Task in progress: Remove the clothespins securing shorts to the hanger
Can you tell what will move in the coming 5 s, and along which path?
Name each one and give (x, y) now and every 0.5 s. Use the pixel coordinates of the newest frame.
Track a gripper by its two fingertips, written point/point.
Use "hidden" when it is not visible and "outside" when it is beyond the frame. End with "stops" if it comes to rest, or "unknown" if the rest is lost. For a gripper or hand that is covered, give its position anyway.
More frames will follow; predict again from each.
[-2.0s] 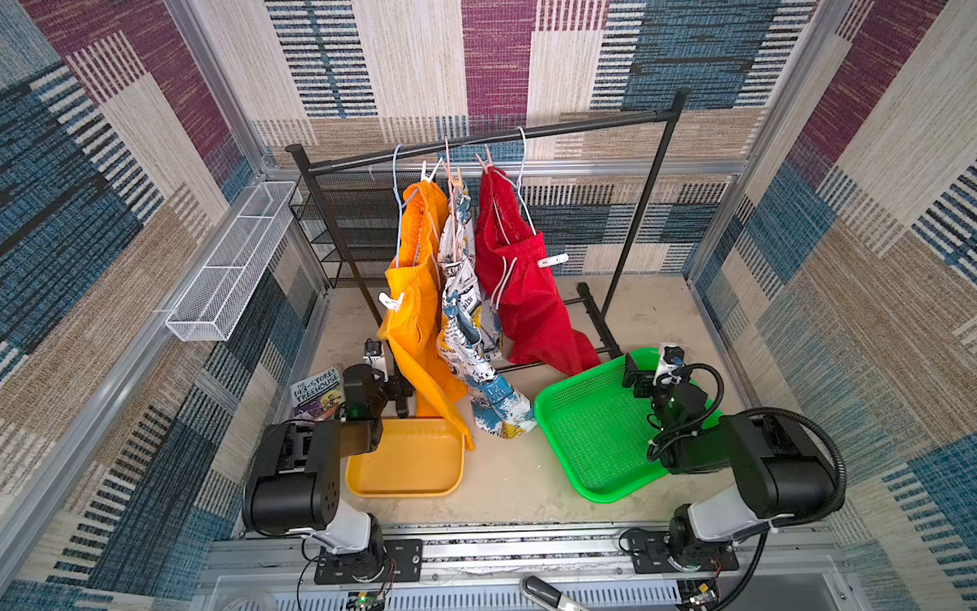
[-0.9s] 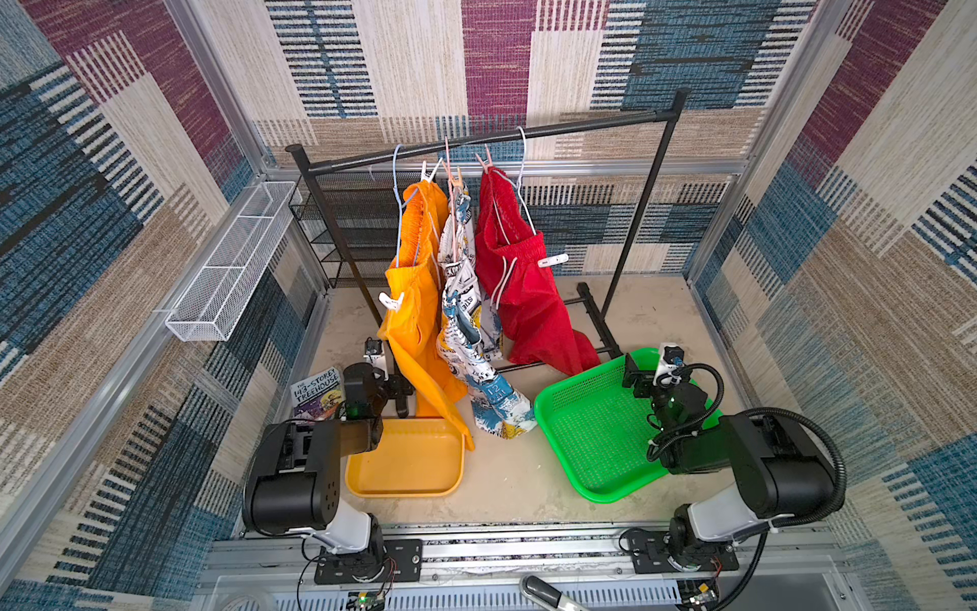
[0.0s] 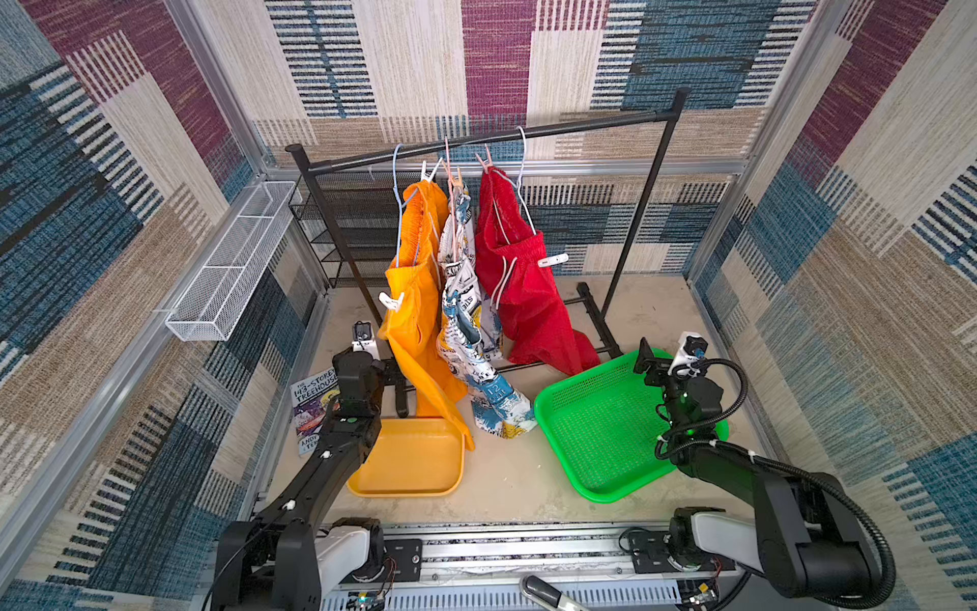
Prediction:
white wire hanger: (516, 186) (516, 186) (516, 186) (516, 186) (516, 186) (516, 186) (516, 186) (516, 186) (517, 183) (523, 174) (538, 160)
white clothespin: (553, 260) (553, 260) (553, 260) (553, 260) (553, 260) (553, 260) (553, 260) (555, 259) (561, 253) (572, 241) (591, 231)
robot's left gripper: (353, 349)/(395, 346) (348, 352)/(390, 346) (339, 350)/(381, 341) (348, 370)/(387, 360) (368, 401)/(401, 393) (383, 404)/(414, 398) (398, 406)/(428, 405) (416, 410)/(444, 415) (432, 414)/(459, 424) (470, 417)/(493, 435) (491, 410)/(514, 428)
robot's right gripper: (644, 339)/(684, 344) (634, 335)/(673, 336) (599, 330)/(635, 321) (576, 325)/(609, 305) (552, 308)/(583, 285) (532, 288)/(558, 274) (535, 279)/(557, 269) (541, 271)/(551, 267) (546, 266)/(548, 265) (558, 254)/(559, 253) (575, 241)/(577, 240)

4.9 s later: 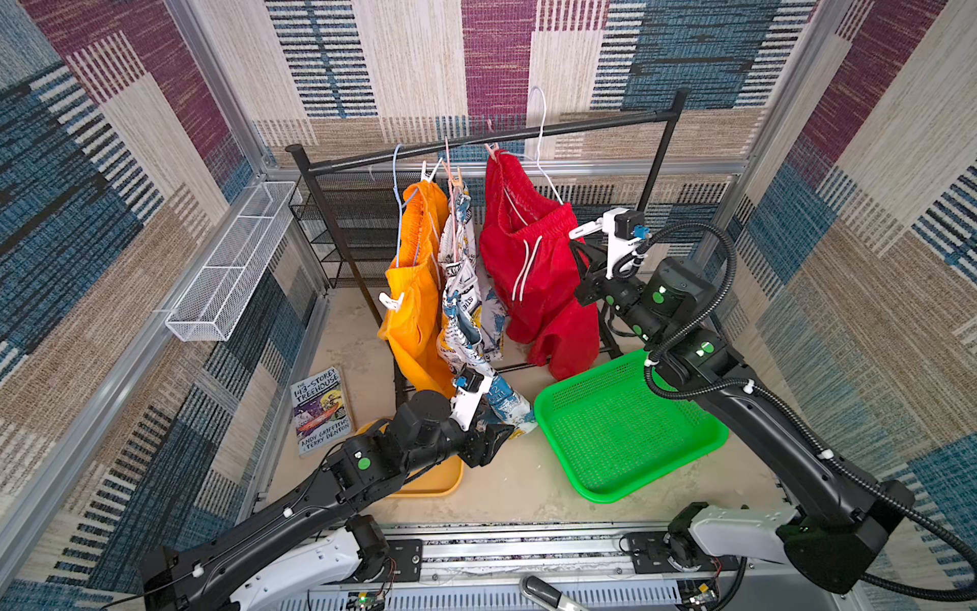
red shorts: (537, 272) (550, 278) (562, 299) (599, 306) (641, 296) (643, 295) (619, 305) (597, 300) (584, 291) (594, 294) (607, 292)
white wire hanger: (534, 159) (553, 166) (565, 200) (628, 180) (676, 148) (666, 147) (623, 164) (582, 161) (566, 156) (583, 167) (598, 176)
pink clothespin: (490, 144) (504, 154) (511, 185) (559, 156) (603, 124) (595, 127) (554, 148) (513, 149) (499, 150) (519, 169) (521, 176)
white clothespin: (586, 229) (612, 240) (633, 273) (702, 271) (750, 250) (742, 244) (705, 250) (672, 237) (657, 218) (671, 215) (696, 224)
green basket: (627, 425) (627, 425) (627, 425) (627, 425) (633, 424) (630, 420) (614, 413) (595, 404) (586, 397) stops
patterned shorts: (475, 321) (475, 321) (475, 321) (475, 321) (475, 321) (473, 318) (470, 312) (464, 305) (459, 300) stops
robot's left gripper: (489, 410)/(513, 429) (493, 405)/(517, 421) (497, 402)/(521, 415) (517, 419)/(540, 432) (543, 436)/(564, 446) (534, 409)/(551, 414) (516, 379)/(532, 382) (503, 360)/(518, 360) (501, 353)/(521, 354) (505, 350)/(524, 351) (509, 337)/(530, 340)
robot's right gripper: (571, 242)/(573, 241) (595, 254)/(597, 253) (615, 287)/(617, 286) (668, 290)/(670, 289) (733, 255)/(735, 255) (706, 257)/(708, 256) (687, 267)/(689, 266) (664, 250)/(666, 248) (636, 232)/(638, 230) (655, 233)/(656, 231) (679, 252)/(681, 250)

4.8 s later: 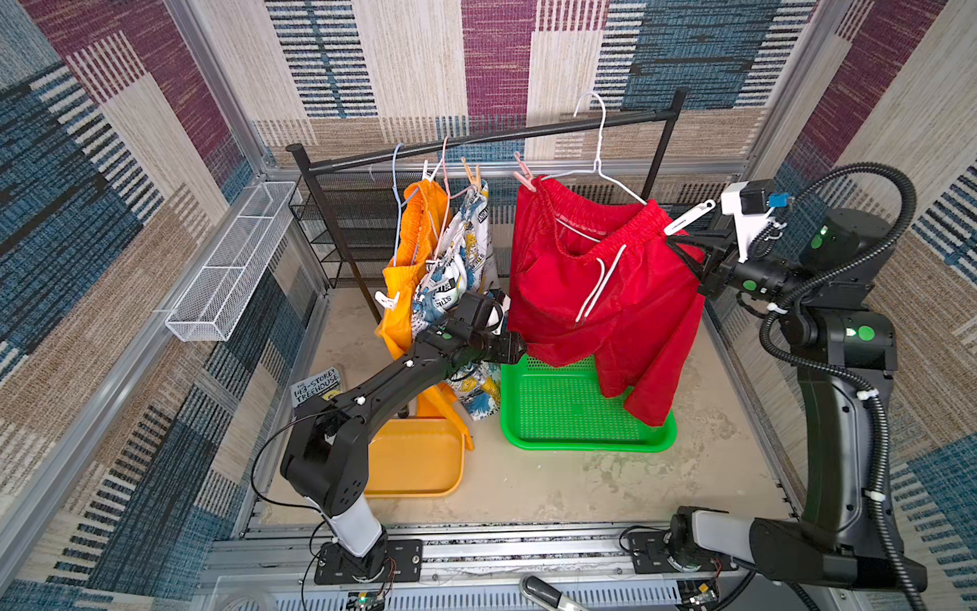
red shorts: (605, 289) (610, 298) (616, 307) (616, 309) (611, 323) (598, 347) (587, 364) (582, 373) (580, 379) stops
white wire hanger: (595, 171) (602, 183) (608, 195) (609, 189) (607, 196) (598, 245) (593, 285) (590, 298) (584, 301) (582, 303) (577, 312)
pink clothespin: (524, 173) (518, 182) (512, 191) (509, 188) (511, 198) (520, 236) (528, 262) (532, 274) hidden hidden hidden
white clothespin: (690, 217) (705, 234) (721, 250) (726, 245) (719, 245) (690, 298) (670, 345) (664, 359) (656, 356) (653, 356) (646, 360)
robot's left gripper: (507, 346)/(527, 348) (508, 328)/(529, 332) (499, 296)/(524, 303) (533, 290)/(534, 291) (556, 337)/(557, 338) (542, 367)/(548, 371) (502, 378)/(519, 382) (496, 342)/(517, 342) (555, 302)/(573, 311) (588, 283)/(596, 288) (588, 289)/(590, 291)
robot's right gripper: (667, 238)/(669, 237) (693, 264)/(694, 263) (694, 272)/(695, 270) (696, 267)/(697, 265) (693, 261)/(694, 259) (670, 307)/(671, 305) (649, 358)/(650, 357) (644, 372)/(646, 370) (636, 369)/(637, 367) stops

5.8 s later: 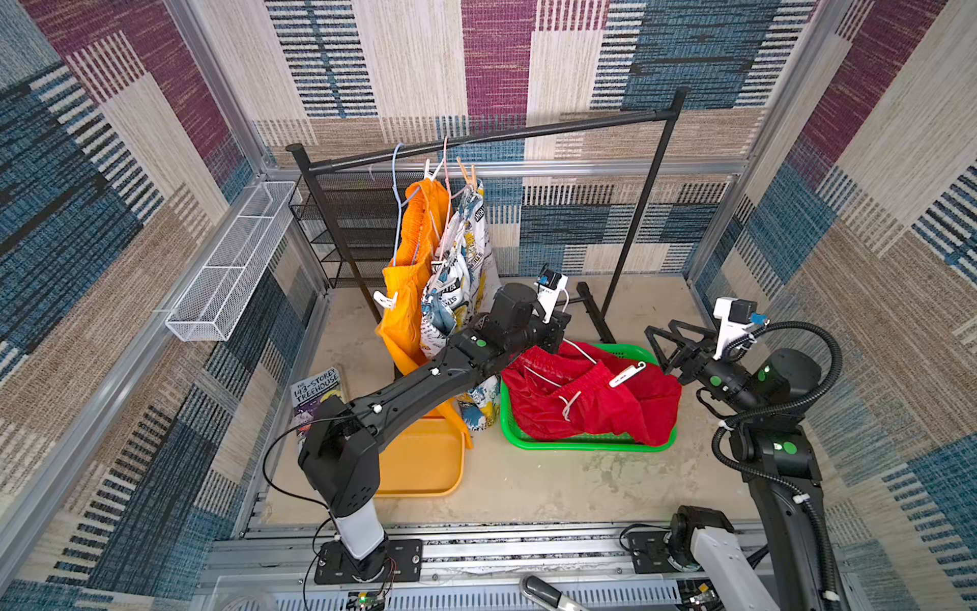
white wire hanger: (562, 338) (563, 349) (566, 354) (568, 357) (568, 356) (572, 353) (574, 359) stops
white clothespin: (627, 374) (630, 392) (636, 392) (641, 393) (641, 388) (641, 385) (644, 391) (645, 398) stops
robot's left gripper: (568, 317)/(570, 318) (574, 339)/(576, 341) (580, 344)/(582, 345) (584, 344)/(586, 345) (583, 341)/(585, 343) (532, 358)/(549, 366) (481, 349)/(504, 350) (470, 346)/(501, 333) (469, 352)/(489, 334) (481, 360)/(497, 338) (486, 365)/(501, 339)
robot's right gripper: (648, 328)/(669, 323) (620, 341)/(637, 333) (585, 333)/(598, 322) (579, 325)/(585, 317) (573, 320)/(573, 320) (573, 319)/(574, 318) (579, 328)/(580, 327) (583, 333)/(584, 332) (580, 338)/(581, 337) stops

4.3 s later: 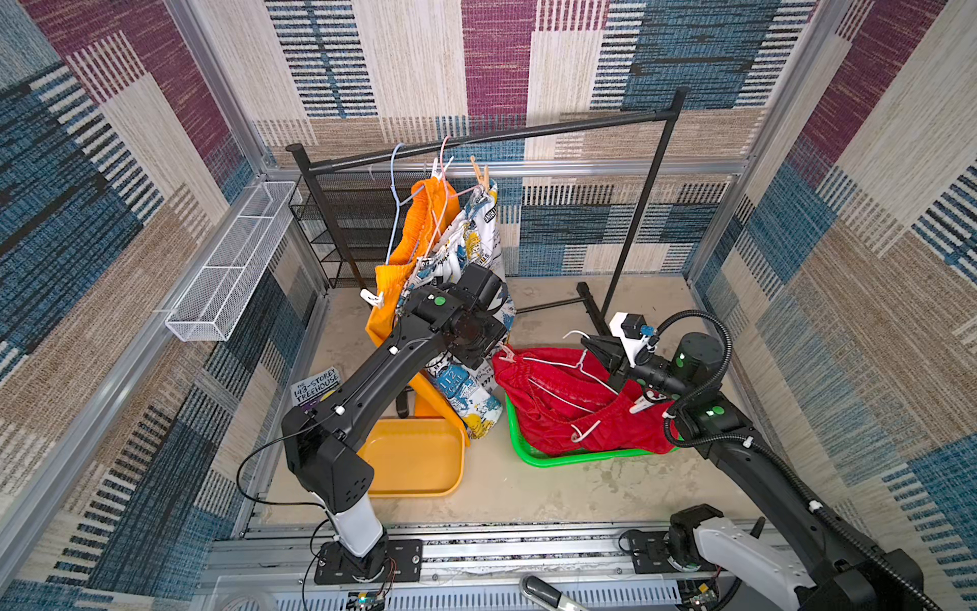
pink clothespin: (505, 353) (505, 354) (505, 356) (505, 357) hidden hidden hidden (521, 333) hidden hidden hidden
robot's left gripper: (481, 358)/(497, 337) (484, 363)/(499, 339) (492, 368)/(506, 343) (497, 372)/(508, 349) (499, 370)/(506, 351) (501, 359)/(503, 353) (500, 344)/(503, 337) (516, 331)/(521, 326) (505, 374)/(512, 373) (460, 437)/(467, 438) (430, 444)/(437, 443)

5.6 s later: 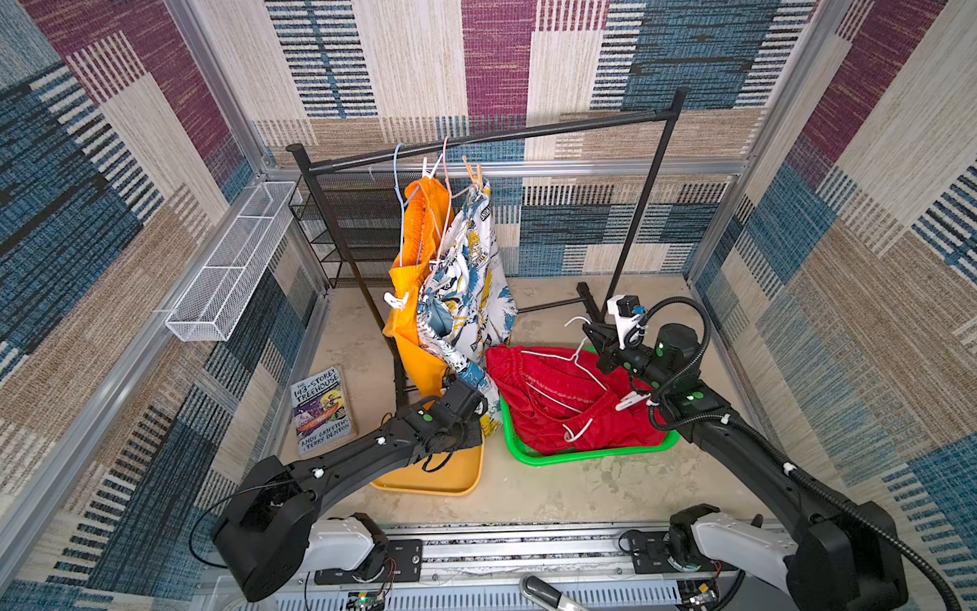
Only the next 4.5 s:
white wire hanger: (572, 357) (576, 362) (576, 362) (577, 368) (578, 373) (577, 377) (572, 375) stops
robot's left gripper: (466, 433)/(472, 432) (442, 420)/(477, 417) (515, 394)/(541, 412) (564, 359)/(585, 379) (585, 350)/(594, 358) (587, 350)/(590, 352) stops
robot's right gripper: (583, 326)/(584, 326) (586, 332)/(587, 331) (585, 333)/(586, 333) (587, 336)/(587, 336) (586, 339)/(587, 338) (584, 341)/(595, 333) (608, 338)/(637, 340) (625, 352)/(656, 376) (623, 372)/(654, 396) (619, 372)/(648, 393)

